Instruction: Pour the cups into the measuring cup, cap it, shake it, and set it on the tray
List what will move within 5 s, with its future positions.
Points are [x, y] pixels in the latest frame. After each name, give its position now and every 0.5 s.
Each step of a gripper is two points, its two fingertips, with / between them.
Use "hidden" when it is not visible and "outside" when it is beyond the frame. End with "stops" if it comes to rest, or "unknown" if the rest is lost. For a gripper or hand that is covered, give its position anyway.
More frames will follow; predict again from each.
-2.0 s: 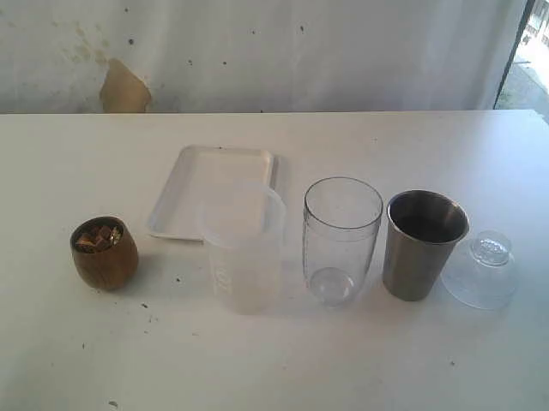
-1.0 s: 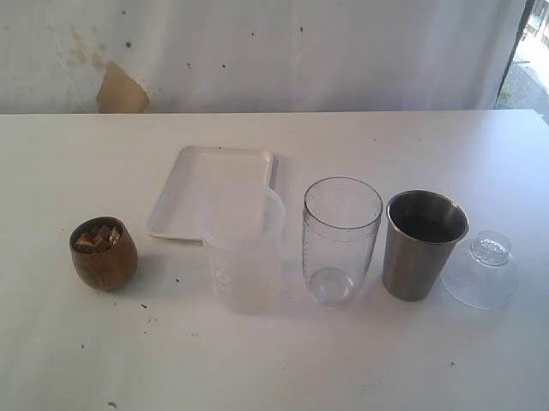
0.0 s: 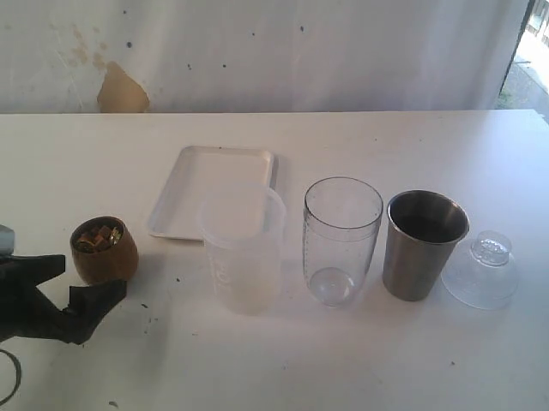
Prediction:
wooden cup: [104, 253] [106, 253] [105, 252] [125, 178] [146, 105] [204, 84] [287, 99] [326, 107] [336, 111] [346, 115] [348, 120]
brown cubes and gold coins: [99, 240] [100, 239] [99, 239] [120, 166] [141, 94] [201, 78] [288, 99] [329, 113] [339, 122] [350, 131] [353, 144]
robot's left gripper: [75, 262]/[133, 289] [103, 240]/[154, 270] [116, 229]/[164, 257] [117, 234]/[154, 253] [118, 114]/[162, 128] [258, 37]/[303, 67] [332, 75]/[362, 127] [347, 64]/[363, 127] [372, 67]/[376, 134] [378, 67]/[371, 133] [391, 73]/[375, 137]

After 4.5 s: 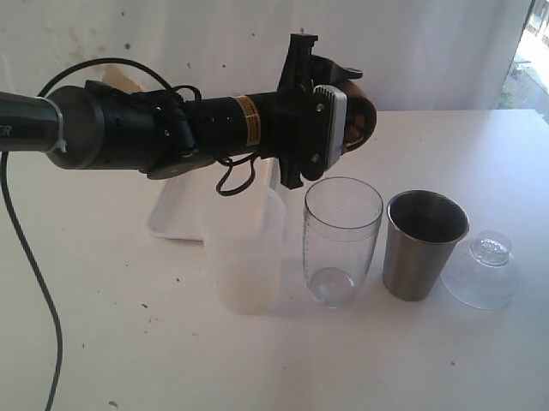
wooden cup: [346, 115] [348, 120] [351, 125] [352, 129] [352, 131] [352, 132] [355, 126] [360, 117] hidden [117, 40] [125, 142]
brown cubes and gold coins: [350, 131] [353, 144] [356, 157] [353, 187] [345, 227] [337, 268] [335, 275] stops
robot's left gripper: [378, 67]/[371, 133] [391, 73]/[375, 137] [397, 81]/[376, 140] [392, 85]/[368, 142] [398, 88]/[367, 137] [406, 86]/[372, 133] [415, 95]/[378, 138] [414, 89]/[383, 141] outside/[377, 59] [106, 65]/[159, 68] [135, 137]/[180, 137]

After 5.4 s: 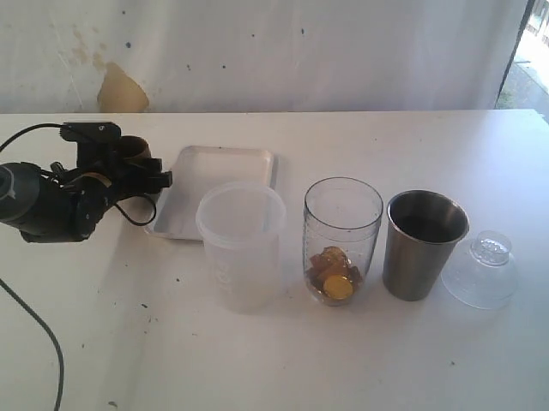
robot's left gripper: [139, 159]/[183, 159] [138, 159]/[184, 160] [131, 152]/[190, 155] [106, 80]/[174, 84] outside outside outside outside outside outside outside

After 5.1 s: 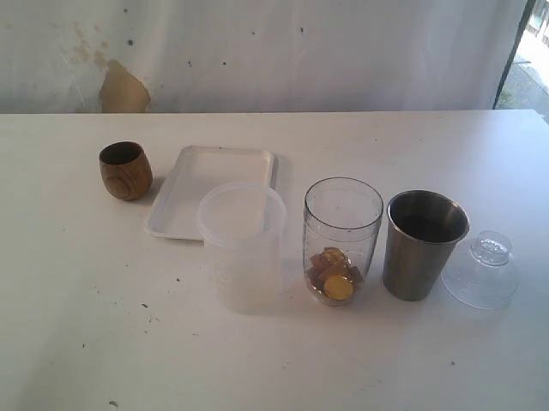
robot's right gripper: outside outside outside outside outside [499, 237]/outside [426, 264]/[512, 229] [393, 269]/[465, 238] [380, 263]/[444, 234] [378, 250]/[443, 224] [377, 242]/[441, 223]

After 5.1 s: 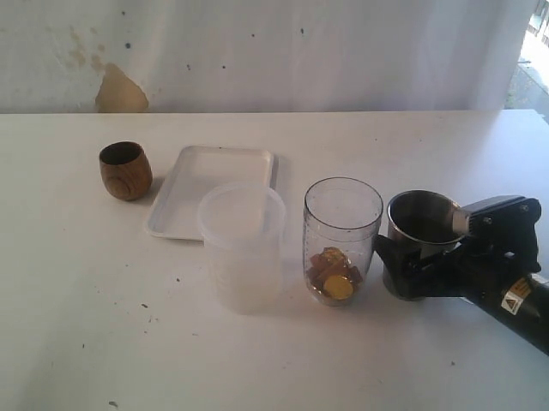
stainless steel cup: [423, 244] [423, 244] [426, 242] [420, 203] [408, 147] [388, 120] [384, 114] [389, 104] [392, 105] [389, 109] [383, 119]
robot's right gripper: [377, 242]/[441, 223] [382, 239]/[442, 224] [387, 237]/[437, 224] [383, 198]/[433, 183] [375, 141]/[425, 125] [353, 137]/[395, 99] [347, 143]/[382, 91] [354, 131]/[387, 79] [357, 136]/[389, 83] [360, 139]/[387, 80] [360, 152]/[377, 88]

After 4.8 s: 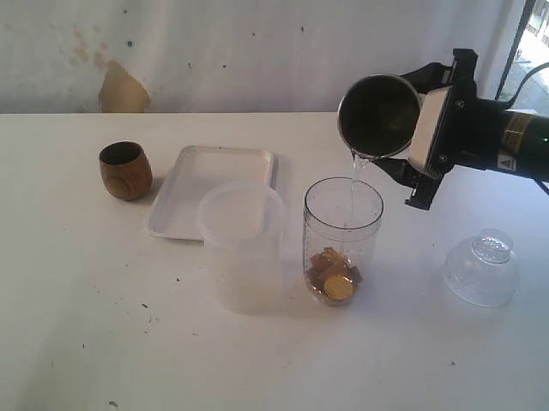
brown cubes and gold coins: [334, 275] [334, 275] [334, 274] [335, 272] [335, 269] [335, 266] stops
stainless steel cup: [384, 116] [382, 124] [379, 126] [383, 119] [389, 108] [395, 97] [377, 126] [357, 159] [354, 159] [351, 163] [351, 168]
robot's right gripper: [360, 149]/[379, 87] [361, 155]/[374, 90] [363, 156]/[372, 91] [365, 147]/[371, 81] [365, 142]/[372, 76] [365, 126]/[394, 66] [367, 126]/[409, 113] [331, 159]/[366, 142] [329, 159]/[365, 141] [325, 166]/[359, 150] [319, 172]/[362, 151]

